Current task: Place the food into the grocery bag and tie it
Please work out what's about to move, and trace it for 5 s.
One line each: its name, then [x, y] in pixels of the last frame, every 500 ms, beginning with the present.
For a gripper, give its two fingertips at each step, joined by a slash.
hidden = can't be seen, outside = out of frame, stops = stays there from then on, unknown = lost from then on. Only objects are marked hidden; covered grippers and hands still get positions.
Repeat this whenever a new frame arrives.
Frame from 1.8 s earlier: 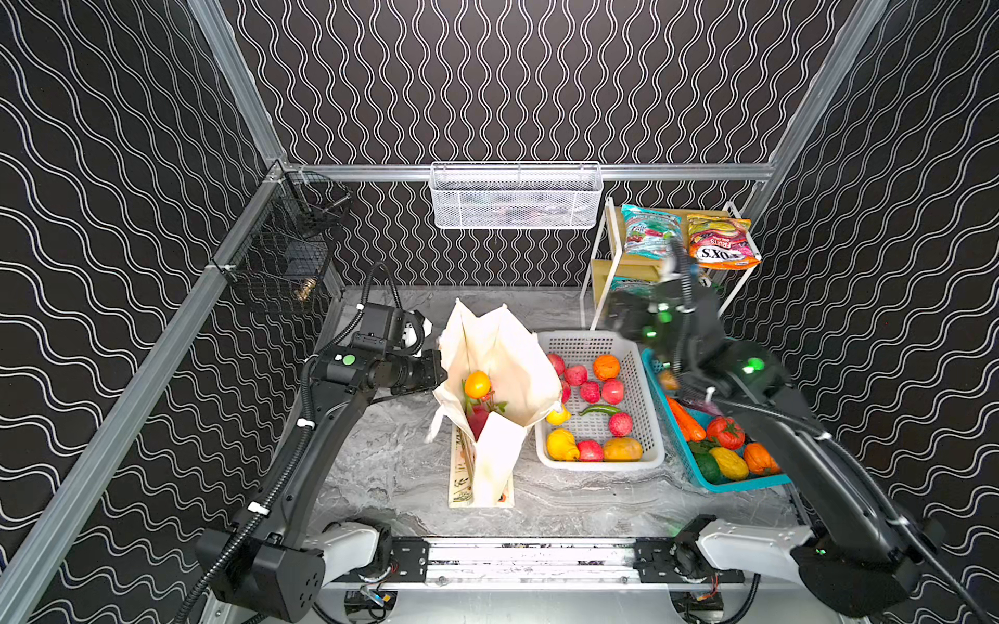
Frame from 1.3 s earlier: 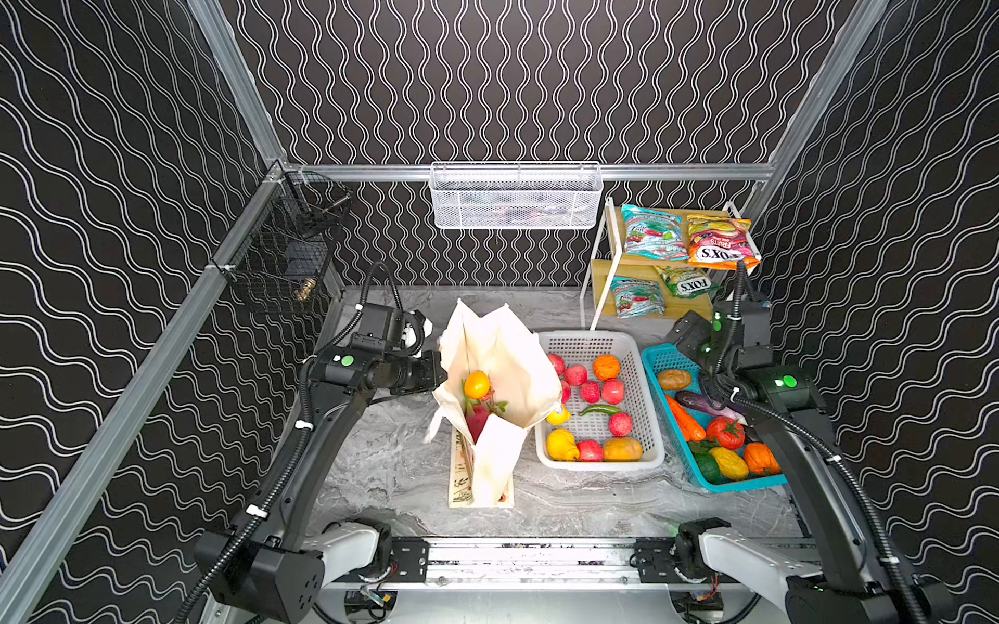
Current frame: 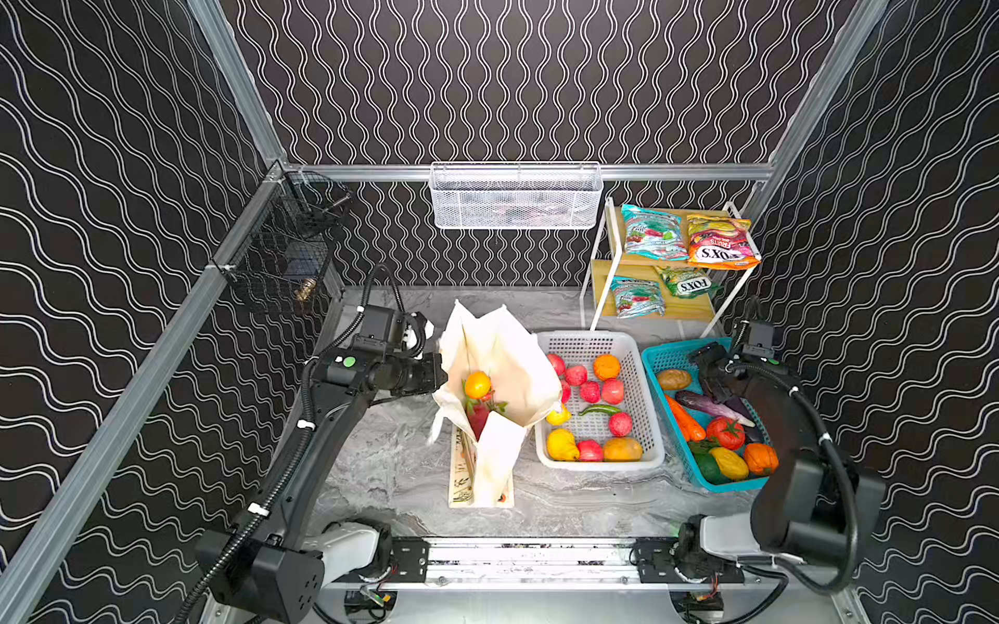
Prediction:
brown potato: [674, 379] [674, 379] [674, 379] [676, 376] [683, 369] [689, 361] [633, 348] [534, 353] [488, 375] [480, 396] [481, 407]
robot's right gripper: [692, 358]/[709, 384] [685, 363]/[701, 385] [676, 365]/[691, 384] [669, 366]/[681, 383] [670, 365]/[679, 379] [691, 345]/[700, 359] [660, 317]/[672, 328] [511, 325]/[528, 326] [477, 358]/[495, 354] [465, 383]/[483, 378] [462, 392]/[480, 387]

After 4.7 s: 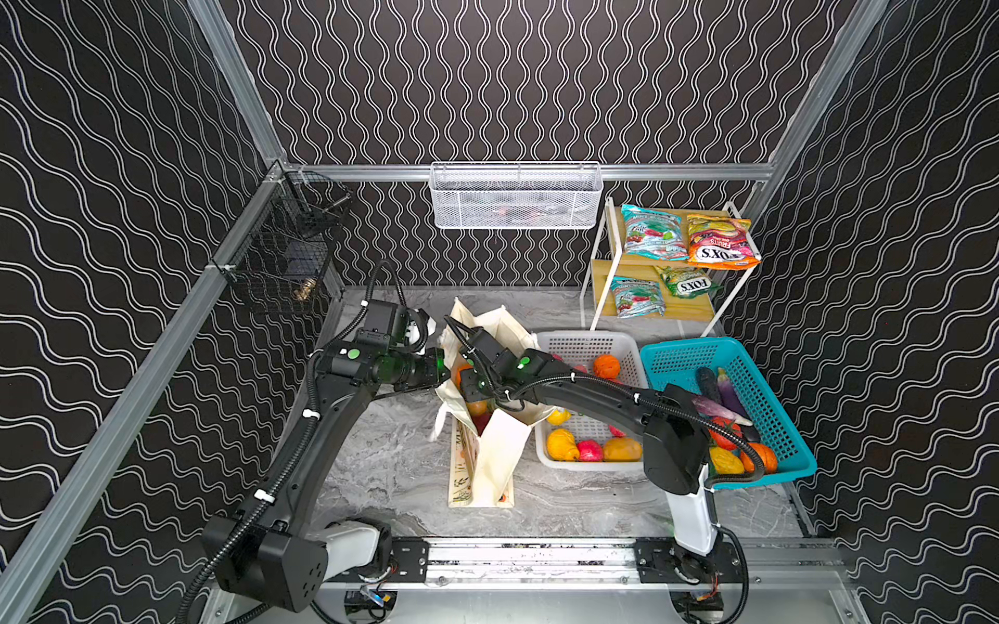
robot's right gripper: [462, 387]/[480, 381] [462, 397]/[482, 391] [457, 403]/[492, 392] [454, 370]/[492, 361] [501, 308]/[546, 308] [638, 299]/[678, 323] [699, 349]/[733, 383] [704, 362]/[721, 403] [720, 378]/[724, 419] [742, 405]/[754, 440] [726, 410]/[746, 442]

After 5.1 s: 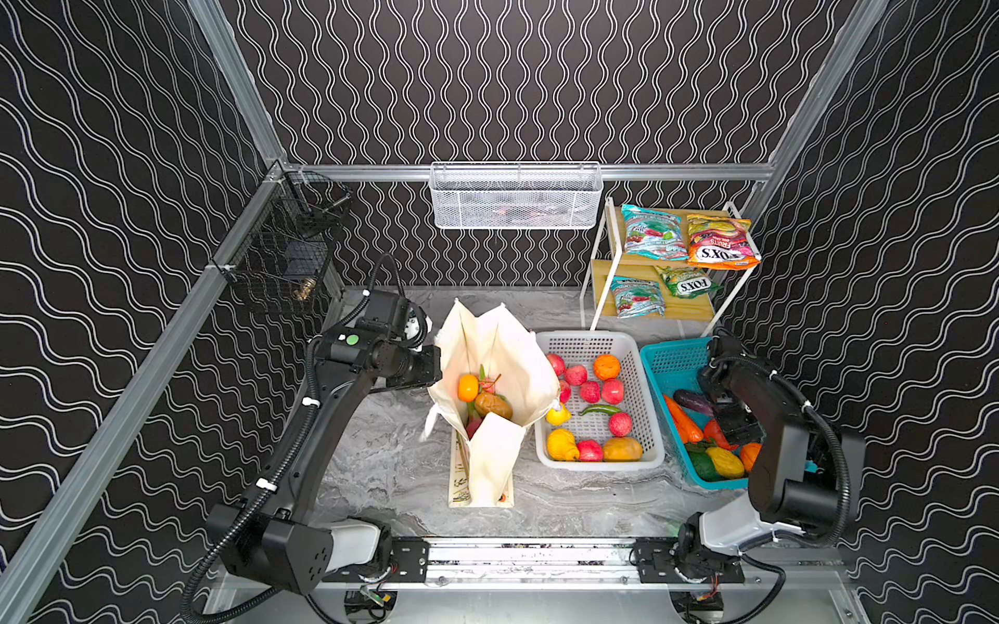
red tomato: [723, 434] [723, 434] [723, 434] [724, 430] [729, 420] [712, 394] [650, 359] [555, 336] [497, 369] [477, 381] hidden
robot's right gripper: [724, 410]/[745, 442] [715, 406]/[742, 437] [710, 416]/[740, 447] [711, 423]/[738, 452] [719, 416]/[739, 442] [708, 373]/[728, 400] [646, 349]/[672, 369] [530, 330]/[560, 340] [476, 362]/[506, 367] [460, 379]/[489, 382] [466, 387]/[492, 390]

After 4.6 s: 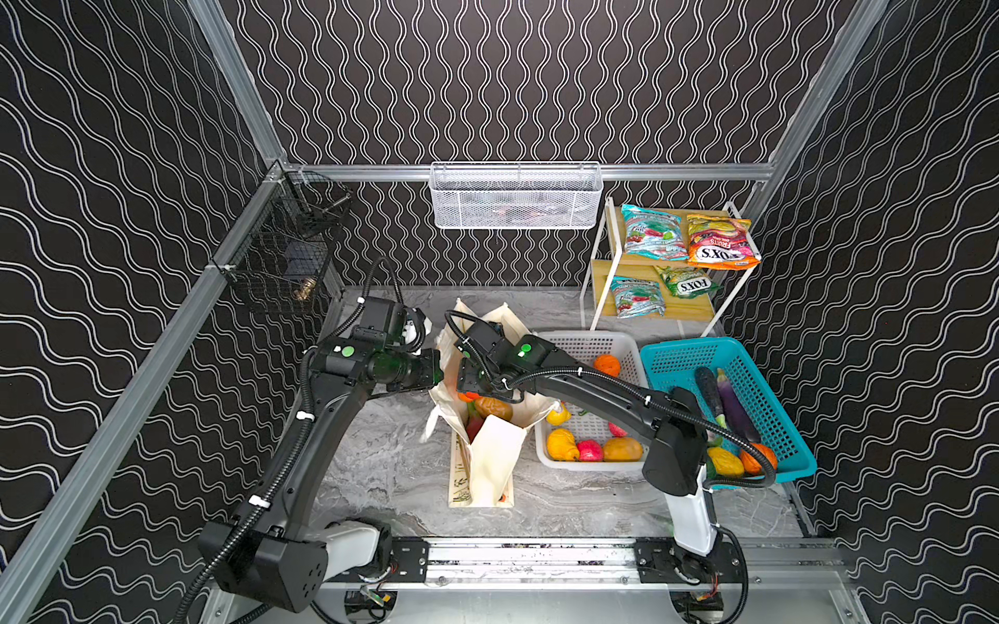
robot's right gripper: [461, 381]/[490, 384] [467, 387]/[494, 390] [459, 388]/[487, 392] [460, 396]/[496, 400] [463, 371]/[501, 376] [483, 319]/[524, 329] [646, 314]/[687, 337] [693, 368]/[728, 393] [682, 380]/[711, 397] [671, 388]/[697, 401] [668, 394]/[694, 406]

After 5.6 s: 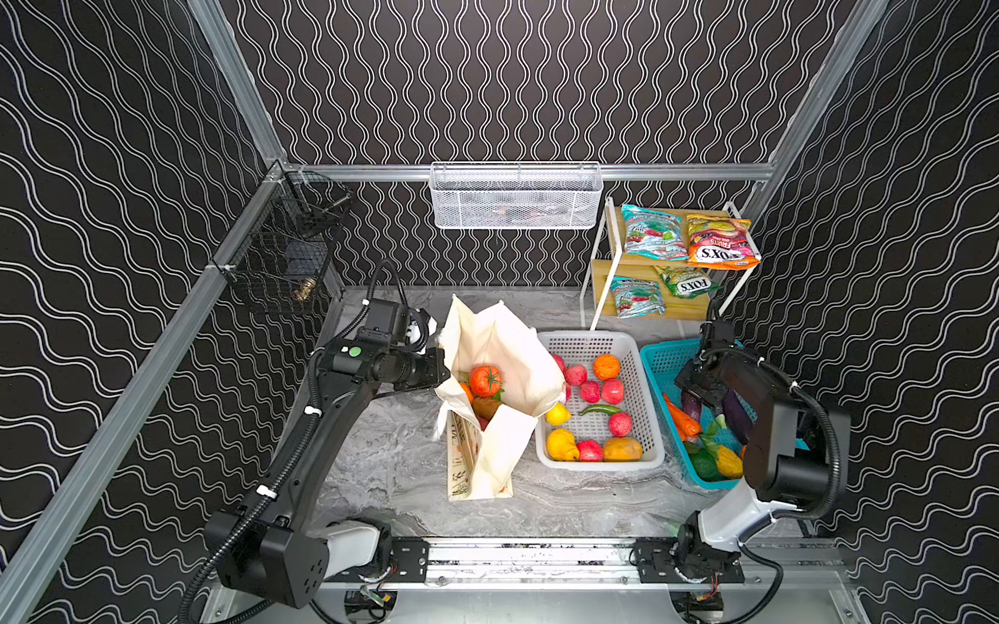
orange carrot: [684, 420] [679, 413] [675, 407] stops
robot's right gripper: [685, 387]/[703, 397] [693, 381]/[708, 390] [704, 365]/[718, 374] [711, 360]/[725, 370] [719, 397]/[735, 411] [707, 388]/[741, 416] [679, 396]/[712, 416] [676, 402]/[706, 421] [684, 408]/[703, 420] [698, 390]/[711, 400] [717, 367]/[730, 379]

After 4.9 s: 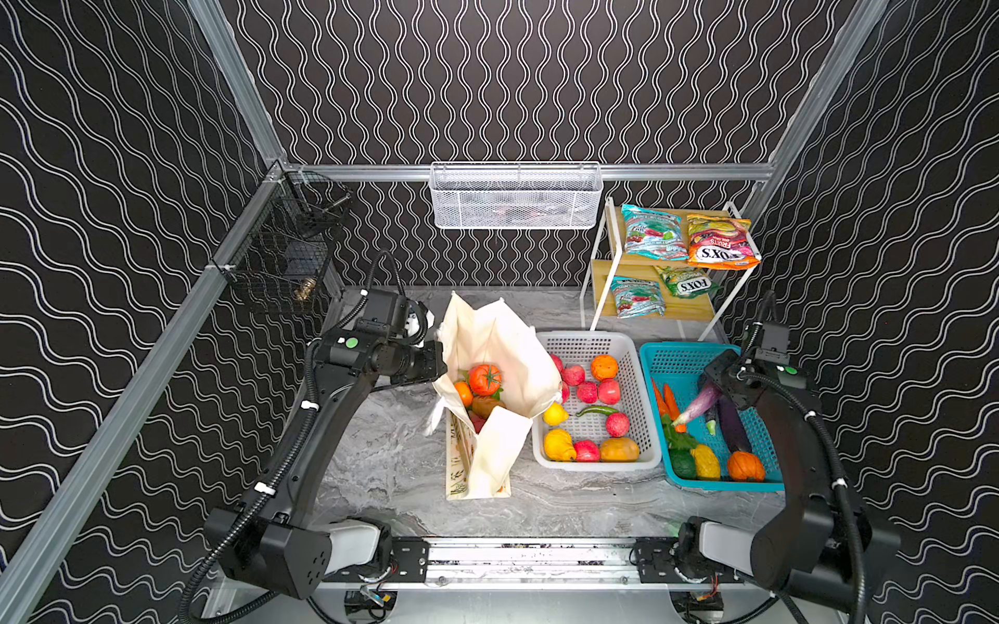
purple eggplant with white tip: [699, 404] [696, 382] [624, 367] [533, 357] [493, 375] [483, 404] [479, 406] stops
robot's right gripper: [714, 371]/[727, 383] [713, 341]/[725, 354] [631, 317]/[644, 326] [527, 305]/[542, 309] [478, 331]/[494, 331] [465, 372]/[480, 371] [459, 385]/[479, 384] [457, 378]/[494, 374] [488, 319]/[531, 318] [650, 253]/[687, 270] [726, 278]/[740, 297]

